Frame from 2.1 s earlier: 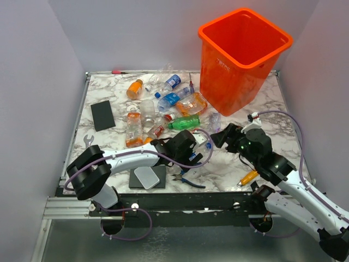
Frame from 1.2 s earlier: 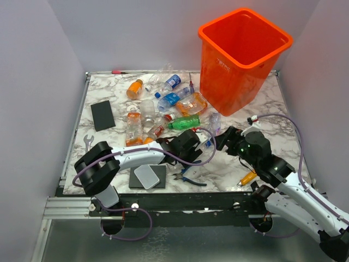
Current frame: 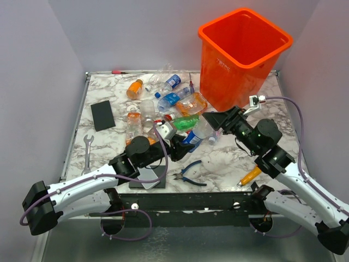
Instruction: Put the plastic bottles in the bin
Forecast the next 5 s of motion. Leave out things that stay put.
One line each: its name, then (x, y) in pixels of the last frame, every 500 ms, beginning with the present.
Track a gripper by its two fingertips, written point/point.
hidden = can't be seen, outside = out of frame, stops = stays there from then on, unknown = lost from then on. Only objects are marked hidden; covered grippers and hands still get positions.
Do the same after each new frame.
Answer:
clear bottle with blue label and blue cap: (199, 133) (197, 131) (195, 128) (194, 127) (194, 127) (212, 107) (260, 46) (264, 28) hidden (237, 51) (236, 63)
robot's left gripper: (190, 139)/(194, 145) (187, 135)/(198, 151) (193, 144)/(198, 152) (192, 141)/(198, 150) (192, 141)/(198, 150) (183, 132)/(197, 147) (173, 125)/(190, 137) (170, 125)/(188, 136) (171, 126)/(188, 137) (171, 127)/(188, 138) (167, 125)/(185, 135)
robot's right gripper: (204, 113)/(211, 115) (201, 108)/(204, 109) (195, 108)/(199, 107) (198, 112)/(205, 111) (198, 105)/(203, 104) (211, 84)/(215, 84) (279, 13)/(288, 16) (276, 4)/(283, 7) (261, 24)/(268, 28) (259, 5)/(277, 15) (247, 52)/(258, 51)

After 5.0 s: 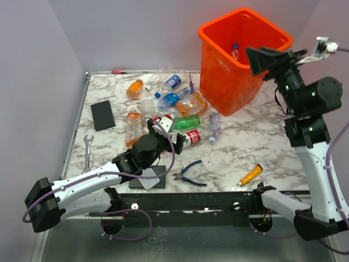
large clear bottle with red label and red cap: (185, 139) (185, 139) (185, 139) (186, 138) (193, 141) (196, 148) (194, 155) (192, 162) (195, 163) (194, 164) (211, 140)
robot's left gripper: (167, 125)/(185, 135) (169, 128)/(187, 139) (168, 140)/(182, 153) (171, 141)/(182, 151) (174, 138)/(182, 146) (180, 150)/(183, 162) (188, 148)/(184, 156) (189, 148)/(184, 155) (189, 146)/(186, 153) (189, 148)/(185, 156) (176, 135)/(184, 155)
robot's right gripper: (248, 46)/(260, 46) (224, 124)/(231, 127) (223, 136)/(230, 140) (222, 139)/(229, 143) (222, 135)/(229, 138) (222, 125)/(231, 122) (211, 153)/(215, 150) (192, 164)/(199, 158) (191, 161)/(198, 152) (188, 165)/(193, 159) (204, 137)/(210, 132)

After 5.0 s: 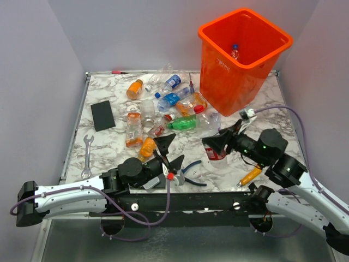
large clear bottle with red label and red cap: (211, 140) (207, 118) (204, 113) (200, 116) (196, 119) (194, 121) (191, 123) (194, 117) (207, 100) (272, 11) (259, 22)
robot's left gripper: (177, 135)/(184, 155) (187, 121)/(200, 139) (204, 129)/(209, 144) (210, 134)/(213, 142) (198, 135)/(202, 142) (187, 135)/(192, 143) (186, 136)/(191, 144) (185, 137)/(190, 145) (168, 123)/(185, 136) (155, 119)/(175, 128) (153, 119)/(174, 128)
robot's right gripper: (203, 138)/(210, 133) (201, 116)/(206, 112) (203, 115)/(207, 111) (201, 115)/(204, 112) (202, 116)/(212, 107) (196, 97)/(210, 89) (192, 100)/(201, 97) (194, 102)/(198, 101) (223, 72)/(230, 71) outside outside

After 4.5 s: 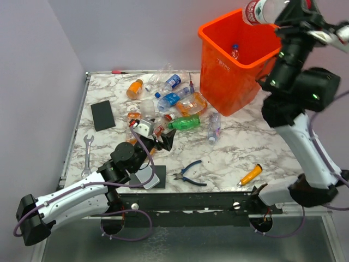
large clear bottle with red label and red cap: (273, 10) (259, 22) (244, 34) (237, 43) hidden hidden hidden hidden hidden hidden hidden
clear bottle with purple label and white cap: (214, 128) (214, 128) (214, 128) (214, 128) (214, 128) (214, 128) (214, 128) (214, 128) (212, 130) (208, 135) (204, 139)
robot's left gripper: (155, 119)/(175, 128) (153, 119)/(174, 128) (154, 119)/(174, 128) (154, 119)/(175, 128) (156, 120)/(176, 129) (157, 121)/(177, 130) (155, 122)/(175, 130) (156, 123)/(176, 131) (156, 123)/(176, 132) (157, 123)/(176, 132) (174, 134)/(187, 155)
robot's right gripper: outside outside (240, 19)/(247, 21) (231, 37)/(237, 39) (227, 30)/(244, 36) (225, 50)/(241, 52) (216, 128)/(229, 132) (212, 139)/(226, 144) (211, 138)/(219, 141) (215, 139)/(219, 140) (213, 149)/(217, 149)

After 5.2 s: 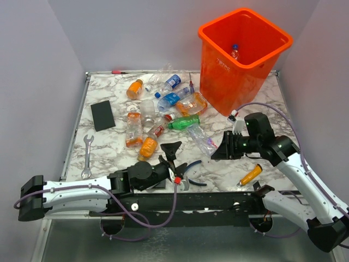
clear bottle with purple label and white cap: (202, 141) (201, 143) (200, 145) (199, 146) (199, 144) (196, 140) (197, 142) (198, 146) (198, 147) (199, 140) (237, 71)
robot's left gripper: (182, 143)/(187, 162) (192, 138)/(191, 153) (202, 141)/(198, 153) (200, 140)/(200, 144) (197, 137)/(198, 142) (195, 129)/(199, 135) (202, 149)/(204, 154) (202, 150)/(204, 154) (201, 150)/(203, 154) (198, 142)/(203, 156) (159, 117)/(176, 127)
robot's right gripper: (213, 157)/(217, 157) (213, 161)/(216, 160) (211, 162)/(214, 162) (211, 161)/(213, 161) (210, 151)/(219, 145) (226, 125)/(236, 115) (211, 127)/(221, 120) (203, 125)/(212, 118) (195, 134)/(200, 128) (196, 133)/(200, 129) (242, 55)/(252, 53)

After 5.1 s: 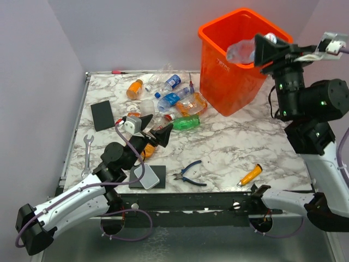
small clear bottle with red label and red cap: (159, 127) (159, 127) (159, 127) hidden hidden hidden hidden hidden hidden (176, 116) (182, 119)
robot's left gripper: (154, 115)/(173, 124) (150, 115)/(170, 122) (151, 115)/(171, 123) (146, 116)/(167, 120) (144, 118)/(165, 121) (143, 127)/(161, 133) (145, 133)/(162, 141) (151, 129)/(166, 137) (151, 130)/(160, 134) (156, 115)/(167, 119) (180, 124)/(186, 132)
robot's right gripper: (256, 34)/(267, 34) (267, 19)/(276, 22) (262, 30)/(281, 39) (222, 29)/(242, 33) (201, 133)/(214, 132) (206, 147)/(217, 147) (205, 149)/(217, 150) (205, 147)/(216, 148) (206, 145)/(218, 146) (208, 129)/(220, 127) (189, 113)/(197, 107)

